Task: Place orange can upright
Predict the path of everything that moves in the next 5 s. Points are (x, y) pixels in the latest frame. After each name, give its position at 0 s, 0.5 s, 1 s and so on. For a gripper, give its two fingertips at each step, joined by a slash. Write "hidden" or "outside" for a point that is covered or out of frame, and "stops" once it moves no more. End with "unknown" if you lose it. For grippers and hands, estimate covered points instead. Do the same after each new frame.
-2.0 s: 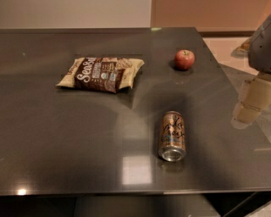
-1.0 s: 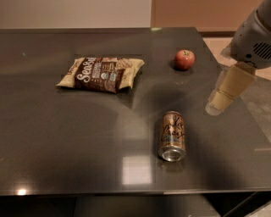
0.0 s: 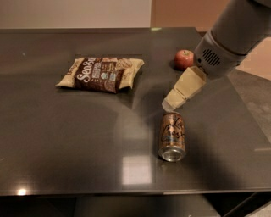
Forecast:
orange soda can: (172, 136) (172, 136) (172, 136) (172, 136) (172, 136) (172, 136) (172, 136) (173, 134) (174, 130) (173, 115) (171, 100)
robot gripper: (166, 108)/(204, 68) (162, 106)/(210, 78) (160, 104)/(214, 82) (155, 107)/(216, 93) (149, 111)/(219, 104) (144, 118)/(214, 119) (143, 127)/(202, 131) (156, 132)/(189, 134) (159, 129)/(190, 128) (158, 115)/(185, 109) (158, 101)/(180, 90)

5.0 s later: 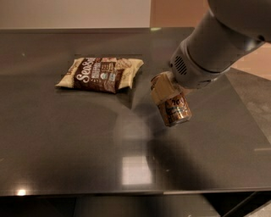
orange soda can: (171, 100) (171, 97) (172, 95) (169, 95) (165, 96) (162, 96) (161, 97) (163, 95) (166, 93) (168, 90) (171, 89)
robot gripper: (158, 101)/(180, 90) (158, 98)/(175, 88) (158, 95)/(170, 86) (155, 96)/(168, 86) (152, 97)/(165, 85) (150, 99)/(163, 84) (150, 102)/(163, 84) (152, 102)/(164, 82) (156, 100)/(169, 80) (158, 97)/(172, 78) (161, 93)/(175, 78)

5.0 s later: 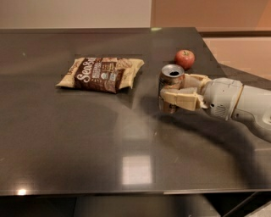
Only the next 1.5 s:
orange soda can: (171, 89) (173, 90) (175, 91) (176, 92)
robot gripper: (161, 93)/(175, 78) (164, 94)/(177, 79) (166, 95)/(178, 81) (167, 97)/(179, 82)

